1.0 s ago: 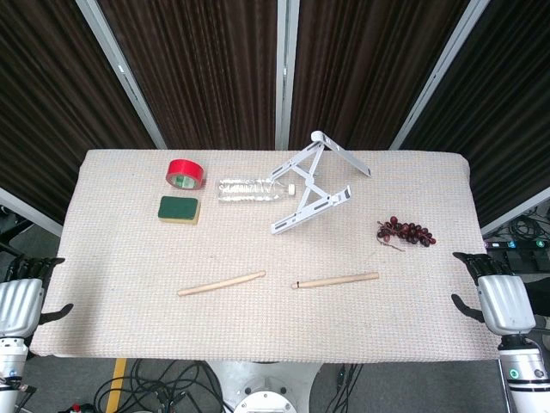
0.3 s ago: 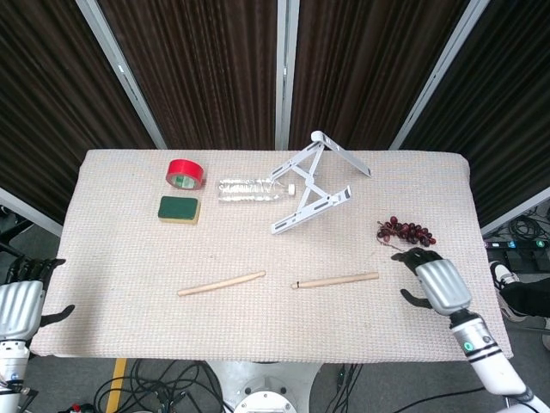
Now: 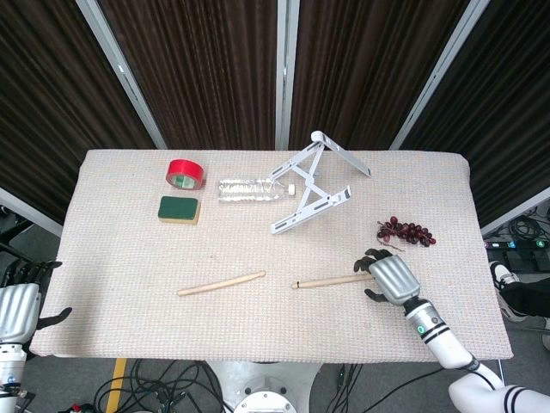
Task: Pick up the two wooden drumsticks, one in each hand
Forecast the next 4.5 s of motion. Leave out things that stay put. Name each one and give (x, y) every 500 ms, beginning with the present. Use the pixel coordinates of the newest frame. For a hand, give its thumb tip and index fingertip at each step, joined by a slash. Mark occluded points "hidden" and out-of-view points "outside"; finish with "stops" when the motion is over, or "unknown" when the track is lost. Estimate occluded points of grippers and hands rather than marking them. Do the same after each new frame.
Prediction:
wooden drumstick with dark mark: (335, 281) (335, 281) (335, 281) (335, 277) (355, 243) (370, 237) (371, 240) (371, 241) (372, 243) (373, 247)
left robot hand: (71, 309)/(62, 263) (72, 309)/(63, 264) (70, 310)/(60, 265) (76, 305)/(66, 261) (133, 281)/(136, 246) (186, 303)/(190, 276) (194, 299)/(197, 280) (195, 297)/(198, 282) (196, 296)/(198, 283) (200, 294)/(199, 282)
right robot hand: (365, 291)/(355, 270) (357, 284)/(352, 272) (355, 282)/(350, 273) (355, 279)/(351, 271) (376, 249)/(374, 238) (392, 245)/(389, 235) (391, 247)/(389, 237) (391, 249)/(388, 239) (390, 250)/(388, 241) (392, 255)/(390, 245)

